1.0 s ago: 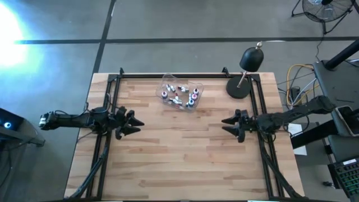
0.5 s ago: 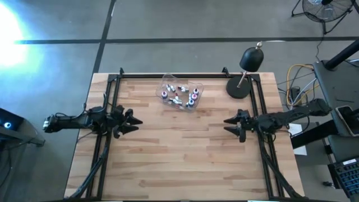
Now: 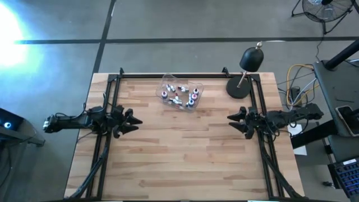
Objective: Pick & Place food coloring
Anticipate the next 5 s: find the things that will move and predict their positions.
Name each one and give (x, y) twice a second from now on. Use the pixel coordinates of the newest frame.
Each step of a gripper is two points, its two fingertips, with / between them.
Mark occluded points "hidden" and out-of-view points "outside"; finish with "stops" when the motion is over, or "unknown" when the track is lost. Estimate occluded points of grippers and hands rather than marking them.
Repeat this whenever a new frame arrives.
robot's right gripper: (228, 123)/(227, 118) (229, 123)/(228, 117) (228, 123)/(227, 118) (228, 124)/(227, 117) (227, 125)/(228, 116) (227, 125)/(228, 116) (228, 124)/(228, 115) (227, 115)/(229, 106) stops

